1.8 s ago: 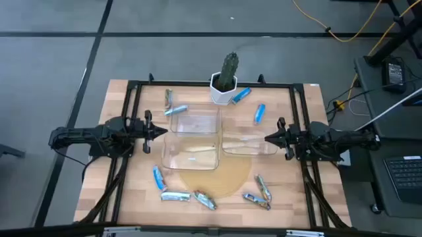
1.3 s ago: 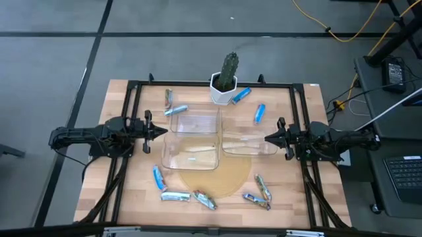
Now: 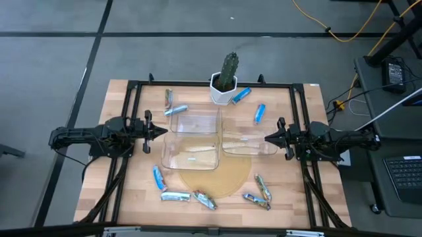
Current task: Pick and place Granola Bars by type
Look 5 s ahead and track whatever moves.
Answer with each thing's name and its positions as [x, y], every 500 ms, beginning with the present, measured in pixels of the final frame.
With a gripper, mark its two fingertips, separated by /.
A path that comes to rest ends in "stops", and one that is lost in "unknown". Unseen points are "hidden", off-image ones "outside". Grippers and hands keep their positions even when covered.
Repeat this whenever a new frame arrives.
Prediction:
robot's right gripper: [265, 139]/[265, 138] [265, 139]/[265, 138] [265, 139]/[265, 138] [265, 139]/[265, 138] [265, 139]/[265, 138] [265, 137]/[265, 136] [278, 115]/[278, 114] [282, 97]/[283, 96] [275, 85]/[278, 83] [266, 88]/[274, 83] [261, 103]/[269, 99]

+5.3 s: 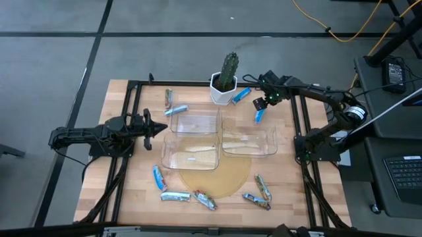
blue granola bar: [260, 114] [260, 114] [260, 114] [261, 113] [264, 110] [268, 107] [271, 103] [269, 105] [261, 116] [253, 131] [252, 140]
robot's right gripper: [261, 106]/[268, 103] [257, 108]/[268, 106] [256, 110]/[265, 107] [259, 108]/[262, 107] [261, 103]/[262, 102] [270, 91]/[271, 90] [267, 98]/[267, 97] [267, 92]/[267, 90] [252, 112]/[252, 111] [246, 127]/[246, 126] [246, 138]/[246, 136]

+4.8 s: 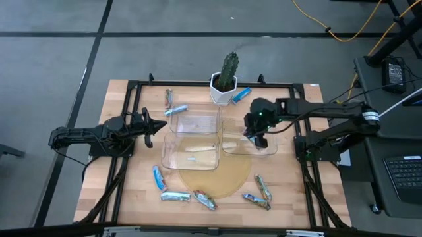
robot's left gripper: [168, 123]/[168, 123] [168, 123]/[168, 123] [168, 123]/[168, 123] [167, 122]/[167, 122] [167, 122]/[167, 122] [167, 119]/[167, 119] [160, 108]/[160, 108] [156, 83]/[156, 83] [162, 76]/[162, 76] [166, 79]/[167, 80] [166, 85]/[171, 88]
robot's right gripper: [245, 135]/[245, 134] [248, 139]/[248, 138] [248, 138]/[248, 137] [251, 137]/[251, 136] [248, 138]/[249, 134] [239, 129]/[240, 123] [240, 104]/[242, 98] [242, 85]/[244, 79] [243, 80]/[245, 74] stops

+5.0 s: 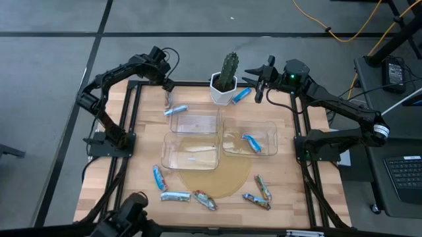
blue granola bar: [168, 99] [168, 99] [168, 99] [166, 90] [165, 82] [172, 74] [179, 66] [183, 69] [188, 70] [193, 70] [198, 69]
robot's left gripper: [166, 85]/[171, 88] [165, 87]/[171, 91] [165, 92]/[171, 96] [166, 94]/[169, 96] [167, 80]/[167, 80] [168, 70]/[168, 70] [181, 60]/[181, 60] [186, 67]/[186, 67] [189, 63]/[189, 63] [197, 67]/[197, 67] [202, 67]/[202, 67]
robot's right gripper: [243, 77]/[245, 71] [243, 77]/[245, 71] [243, 77]/[245, 71] [243, 77]/[245, 71] [243, 79]/[245, 73] [244, 83]/[246, 77] [244, 84]/[245, 78] [239, 80]/[240, 74] [212, 81]/[212, 66] [196, 83]/[195, 68] [196, 85]/[195, 70]

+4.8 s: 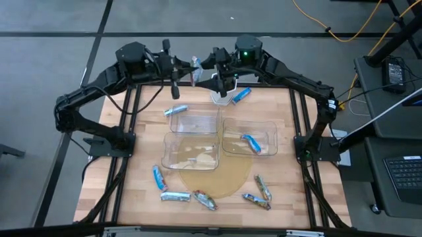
blue granola bar: [196, 70] [201, 68] [206, 66] [212, 63] [242, 82] [251, 110] [249, 131] [247, 135] [242, 145] stops
robot's left gripper: [198, 66]/[198, 66] [202, 65]/[202, 65] [202, 64]/[203, 67] [184, 54]/[187, 65] [190, 66]/[192, 75] [198, 66]/[200, 75] [197, 65]/[199, 74] [197, 65]/[198, 73] [191, 54]/[193, 62] [170, 65]/[173, 72] [162, 90]/[163, 95]
robot's right gripper: [196, 84]/[195, 69] [196, 83]/[195, 71] [196, 78]/[195, 76] [207, 74]/[207, 72] [245, 89]/[246, 87] [254, 122]/[254, 120] [258, 140]/[258, 138] [254, 142]/[255, 139] [255, 141]/[256, 134] [259, 121]/[262, 113] [258, 114]/[261, 106]

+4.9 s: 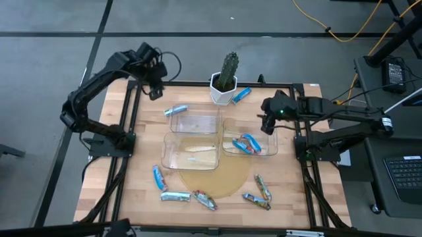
blue and orange granola bar: [175, 110] [175, 110] [175, 110] [175, 110] [175, 110] [175, 110] [169, 98] [167, 72] [145, 67] [146, 68] [174, 64]
robot's left gripper: [164, 84]/[165, 89] [162, 106]/[164, 110] [166, 104]/[168, 112] [164, 107]/[167, 115] [166, 106]/[169, 115] [168, 110]/[170, 116] [164, 106]/[164, 106] [172, 77]/[172, 77] [149, 78]/[149, 78] [150, 79]/[150, 80] [175, 73]/[174, 74]
robot's right gripper: [258, 115]/[261, 108] [258, 107]/[262, 99] [258, 107]/[262, 99] [258, 106]/[262, 99] [256, 105]/[260, 97] [256, 105]/[260, 97] [256, 105]/[260, 97] [255, 103]/[258, 96] [251, 93]/[256, 86] stops

